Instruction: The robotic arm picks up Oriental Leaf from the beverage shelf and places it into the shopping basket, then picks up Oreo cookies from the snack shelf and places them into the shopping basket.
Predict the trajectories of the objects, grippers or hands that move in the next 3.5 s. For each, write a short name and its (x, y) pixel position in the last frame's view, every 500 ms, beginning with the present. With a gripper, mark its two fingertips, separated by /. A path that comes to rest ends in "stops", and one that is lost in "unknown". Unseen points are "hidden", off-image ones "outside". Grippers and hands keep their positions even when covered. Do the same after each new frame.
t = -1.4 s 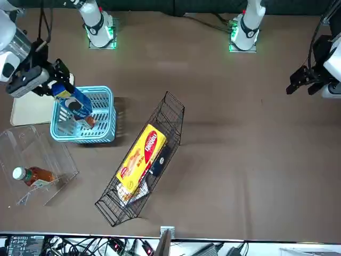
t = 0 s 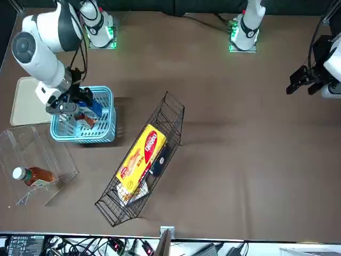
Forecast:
blue Oreo cookie box: (88, 107) (93, 112) (97, 117) stops
left gripper: (91, 104)/(79, 110) (95, 110)/(85, 115) (100, 115)/(91, 121) (103, 116)/(92, 124) (94, 109)/(80, 115) (80, 102)/(62, 104) (62, 96)/(42, 95) (51, 91)/(29, 89)

